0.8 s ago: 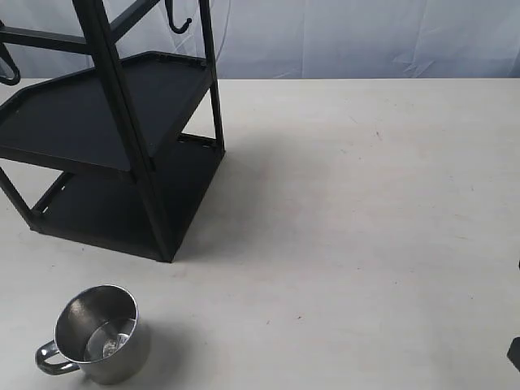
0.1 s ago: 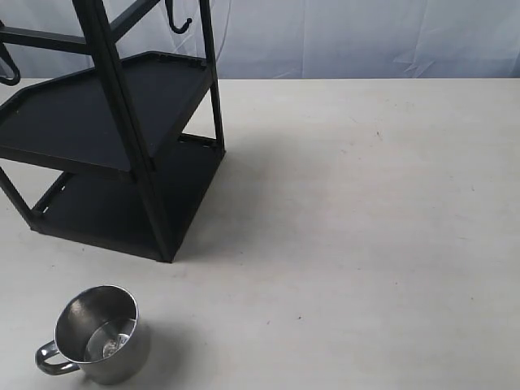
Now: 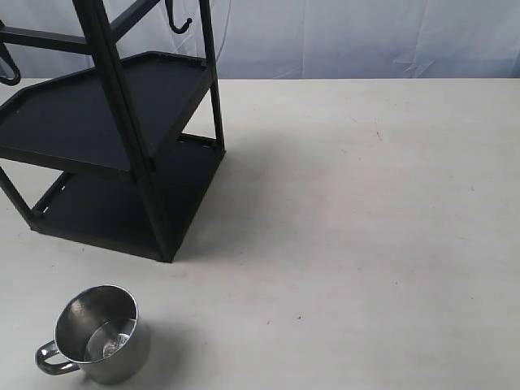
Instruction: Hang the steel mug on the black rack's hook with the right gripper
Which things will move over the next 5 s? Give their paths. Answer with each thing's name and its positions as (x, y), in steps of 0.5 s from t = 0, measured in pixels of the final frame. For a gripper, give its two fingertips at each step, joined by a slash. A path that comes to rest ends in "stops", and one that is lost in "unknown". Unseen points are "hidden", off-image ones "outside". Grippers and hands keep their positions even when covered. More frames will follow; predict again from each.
steel mug: (98, 335) (98, 335) (98, 335) (98, 335) (98, 335) (100, 335) (113, 345) (148, 335) (207, 180) (212, 101) (205, 53)
robot's right gripper: outside (325, 228)/(325, 228) (168, 263)/(205, 250) (139, 294)/(191, 284) (117, 314)/(162, 304) (119, 313)/(164, 303) (134, 321)/(157, 316) (184, 332)/(187, 330) (256, 175)/(258, 176) (253, 62)/(255, 63) (237, 62)/(239, 63)

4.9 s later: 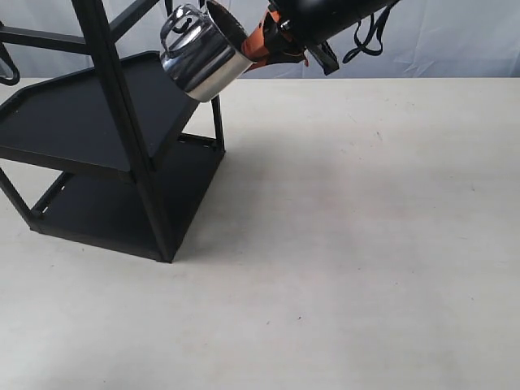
steel mug: (205, 52) (205, 58) (205, 65) (206, 68) (206, 71) stops
robot's right gripper: (239, 59)/(241, 61) (232, 75)/(233, 77) (230, 77)/(232, 79) (225, 56)/(242, 79) (381, 9)/(381, 9) (492, 102)/(492, 102) outside outside outside outside outside

